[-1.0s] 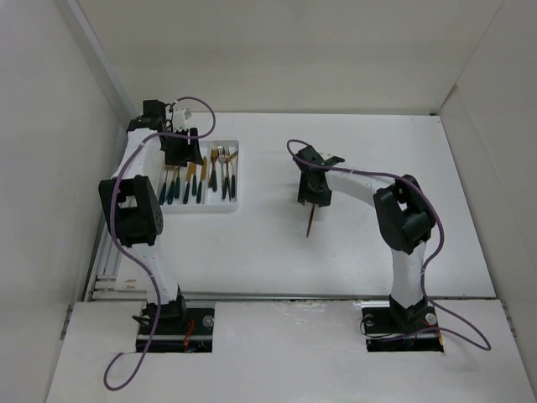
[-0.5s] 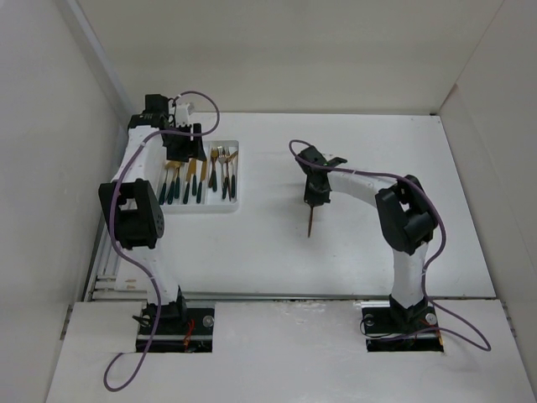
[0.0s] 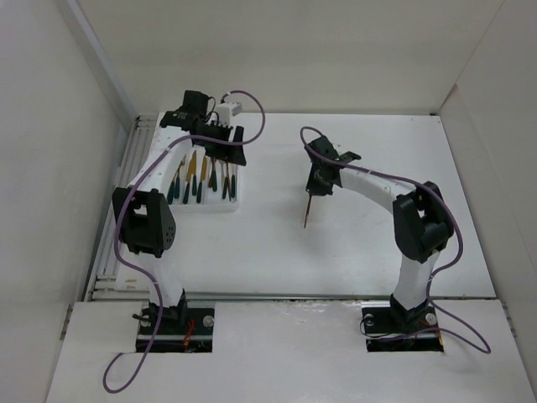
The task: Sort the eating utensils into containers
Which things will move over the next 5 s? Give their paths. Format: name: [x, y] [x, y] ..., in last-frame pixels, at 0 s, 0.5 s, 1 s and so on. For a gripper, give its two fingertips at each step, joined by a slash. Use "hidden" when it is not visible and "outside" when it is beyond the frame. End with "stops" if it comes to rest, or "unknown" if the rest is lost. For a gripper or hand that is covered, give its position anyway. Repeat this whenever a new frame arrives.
slim copper knife: [310, 201] [292, 174] [269, 180] [265, 181] [261, 181] [263, 181] [268, 178] [253, 153] [192, 146] [198, 169] [199, 174]
robot's left gripper: [231, 159]/[246, 163] [277, 177]/[288, 185] [272, 174]/[286, 183] [252, 180]/[271, 188] [254, 182]/[261, 186] [261, 185]/[263, 186] [265, 183]/[267, 183] [255, 162]/[257, 162] [191, 157]/[194, 157] [193, 172]/[202, 172] [146, 145]/[166, 142]
robot's right gripper: [312, 193]/[312, 193] [295, 162]/[295, 162] [286, 162]/[286, 162] [312, 162]/[314, 163] [340, 153]/[342, 154] [345, 152]/[347, 153] [346, 153]/[348, 154] [346, 153]/[348, 154] [345, 155]/[347, 156] [346, 155]/[349, 156] [378, 142]/[388, 150]

